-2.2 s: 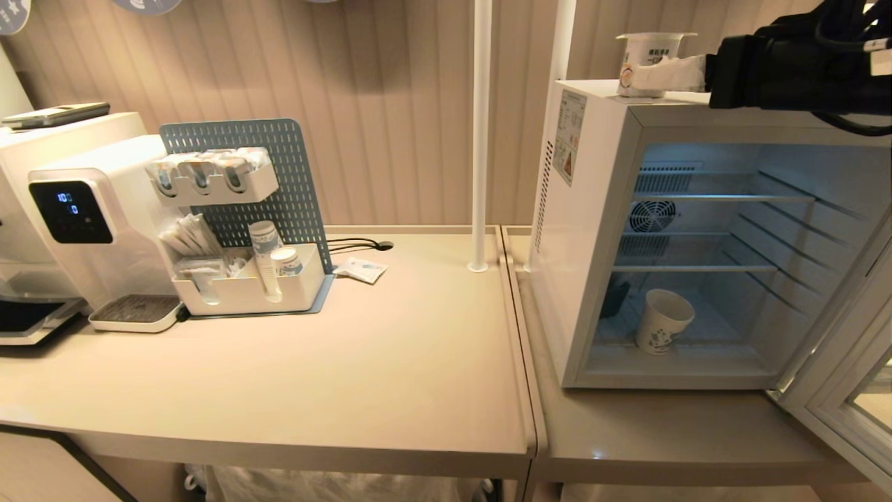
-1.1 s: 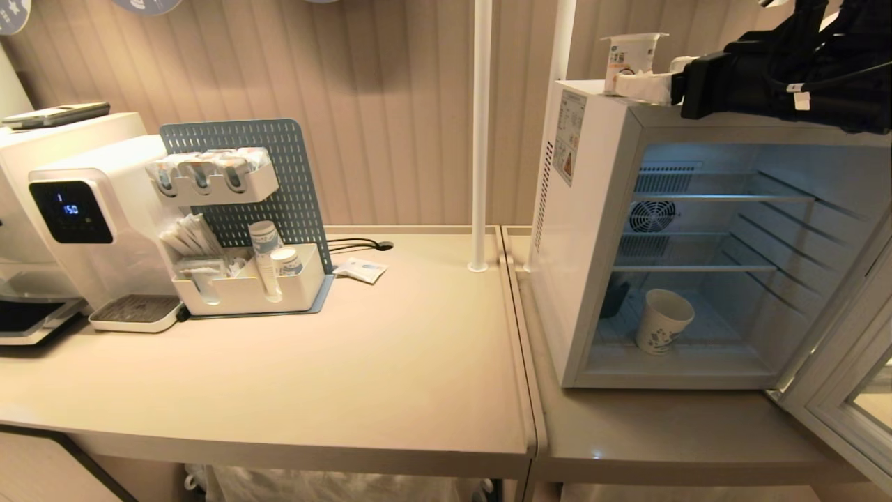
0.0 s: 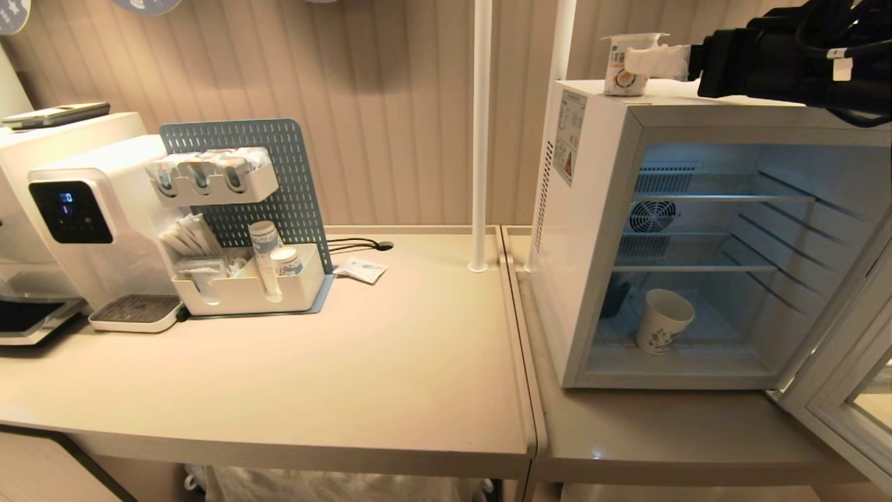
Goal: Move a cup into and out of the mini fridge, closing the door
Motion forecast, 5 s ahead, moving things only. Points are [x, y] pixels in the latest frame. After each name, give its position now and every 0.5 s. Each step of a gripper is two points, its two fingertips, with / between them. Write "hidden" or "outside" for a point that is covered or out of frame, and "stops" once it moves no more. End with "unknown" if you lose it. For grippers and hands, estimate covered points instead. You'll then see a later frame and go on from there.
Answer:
robot's right gripper: [622, 74]/[681, 68] [604, 76]/[661, 72] [592, 77]/[650, 71] [595, 81]/[654, 73] [598, 81]/[658, 72] [608, 86]/[670, 76] [611, 92]/[672, 82] [625, 91]/[657, 85] [641, 89]/[642, 89] [643, 90]/[645, 89] [645, 104]/[677, 97]

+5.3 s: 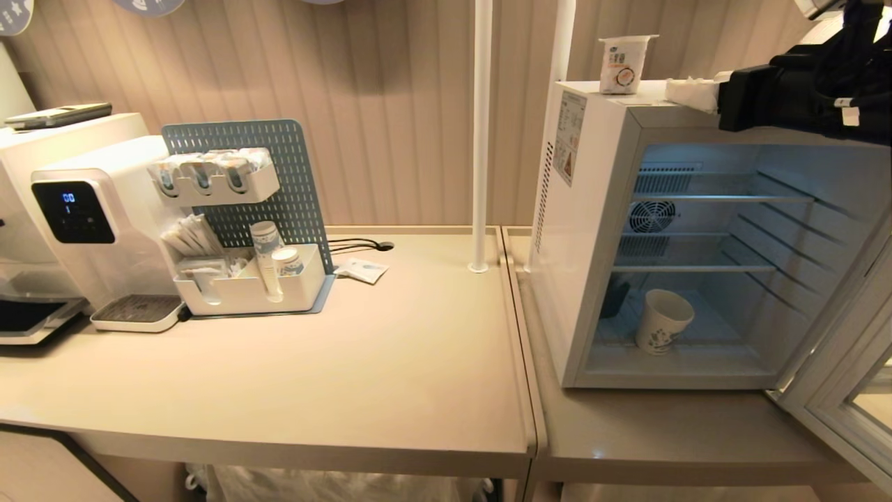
white yogurt cup: [623, 66] [623, 66] [623, 66] [623, 66] [623, 66] [623, 66] [623, 66] [623, 66] [631, 66] [641, 66] [650, 66]
robot's right gripper: [663, 112]/[712, 100] [717, 99]/[786, 83] [777, 72]/[862, 52] [871, 104]/outside outside outside outside outside stops

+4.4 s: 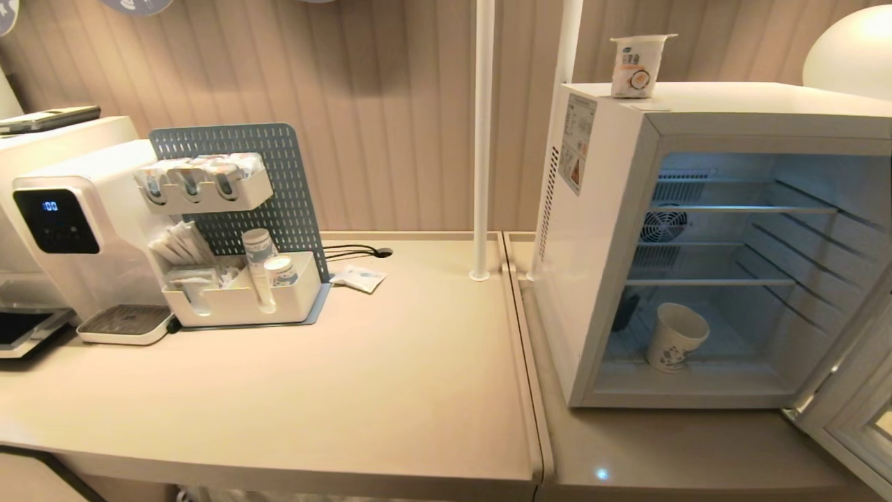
robot's right gripper: outside outside outside outside outside outside outside [741, 26]/[742, 27] [674, 71]/[676, 71] [655, 82]/[684, 80] [638, 93]/[689, 88]

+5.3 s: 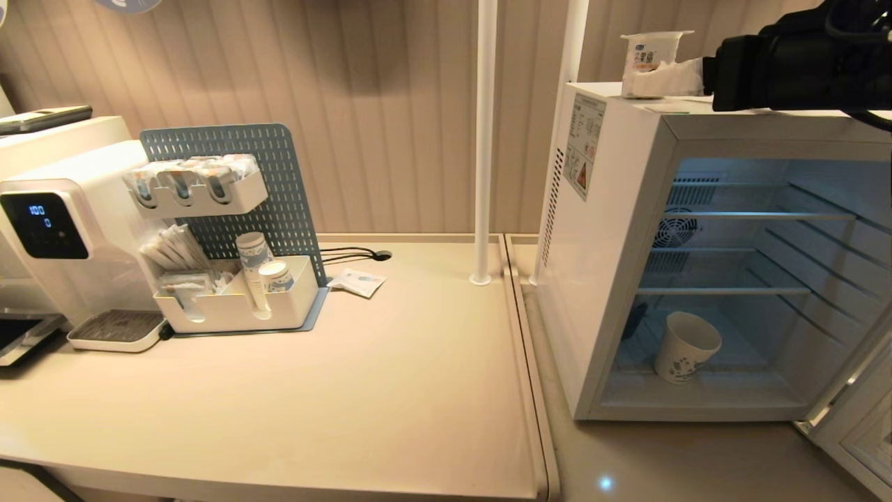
white yogurt cup: [648, 66] [649, 64] [653, 63] [656, 63] [657, 63] [658, 64] [665, 63] [671, 63] [687, 63] [730, 65] [824, 71]
robot's right gripper: [629, 97]/[685, 91] [631, 91]/[695, 83] [636, 90]/[702, 81] [631, 89]/[696, 81] [619, 91]/[683, 83] [622, 89]/[669, 82] [636, 91]/[655, 88] [642, 91]/[662, 88] [660, 86]/[681, 83] [693, 92]/[716, 89] [781, 98]/[809, 93]

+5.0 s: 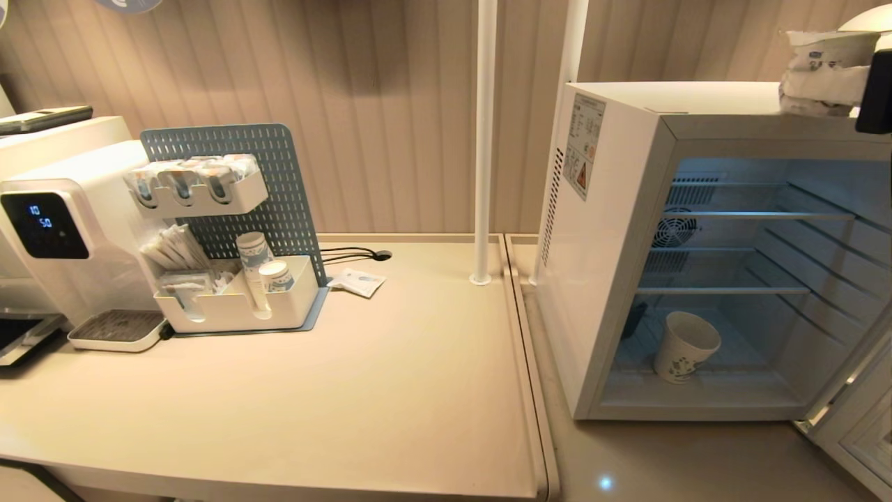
white yogurt cup: [824, 71] hidden hidden hidden hidden [885, 344] [836, 323] [781, 308] [749, 287] [717, 266] [700, 260]
robot's right gripper: [781, 98]/[809, 93] [832, 86]/[862, 81] outside outside outside [880, 370]/outside [804, 336]/[832, 330] [757, 323]/[782, 318] [724, 292]/[747, 288] [700, 277]/[721, 274] [683, 268]/[703, 265]

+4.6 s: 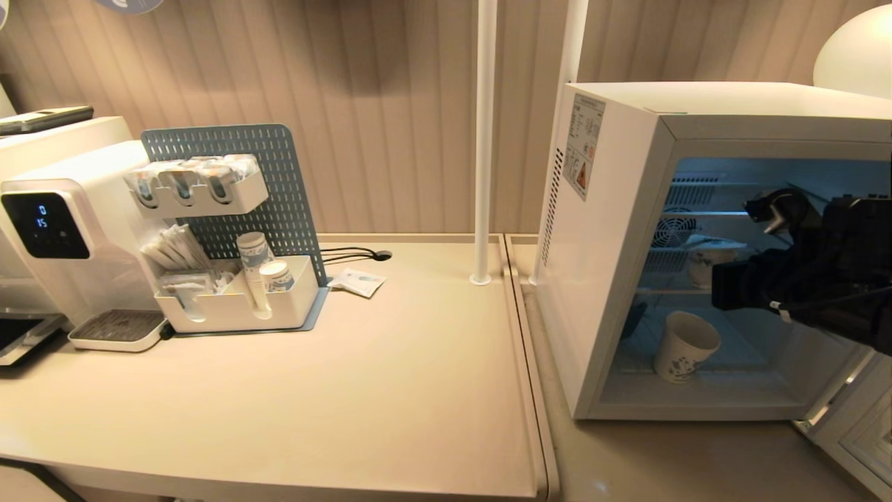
white yogurt cup: [712, 264] [697, 260] [683, 257] stops
robot's right gripper: [696, 274]/[717, 271] [680, 269]/[701, 266] [668, 266]/[688, 263] [664, 261]/[688, 257] [658, 260]/[707, 253] [664, 261]/[725, 251] [717, 252]/[729, 249] [801, 260]/[803, 259] outside outside outside

